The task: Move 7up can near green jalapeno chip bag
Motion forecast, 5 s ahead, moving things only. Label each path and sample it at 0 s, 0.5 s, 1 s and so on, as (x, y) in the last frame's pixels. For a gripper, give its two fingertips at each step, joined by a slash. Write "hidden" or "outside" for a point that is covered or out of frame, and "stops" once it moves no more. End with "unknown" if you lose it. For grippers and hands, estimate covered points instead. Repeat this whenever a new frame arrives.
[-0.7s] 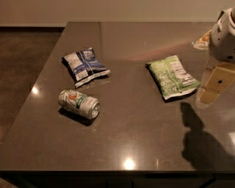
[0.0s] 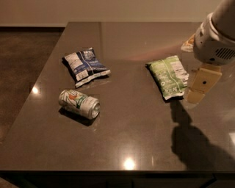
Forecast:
7up can: (79, 104) (79, 104) (79, 104) (79, 104) (79, 104) (79, 104) (79, 103) (81, 100) (88, 91) (103, 80) (130, 75)
robot gripper: (189, 106)/(183, 48) (163, 110)/(157, 56) (136, 114)/(131, 64) (116, 123)/(114, 74) (98, 127)/(99, 80) (87, 129)/(90, 84) (83, 126)/(86, 89) (83, 120)/(87, 91) (92, 108)/(95, 85) (108, 95)/(111, 75) (133, 90)/(137, 71)

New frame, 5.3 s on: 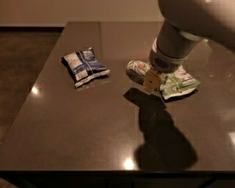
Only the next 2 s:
7up can: (146, 75) (151, 82) (154, 85) (155, 86) (157, 87)
robot gripper: (148, 91)/(153, 72) (151, 98)/(157, 78) (154, 101)/(159, 81) (155, 101)/(160, 82) (156, 102)/(162, 82)

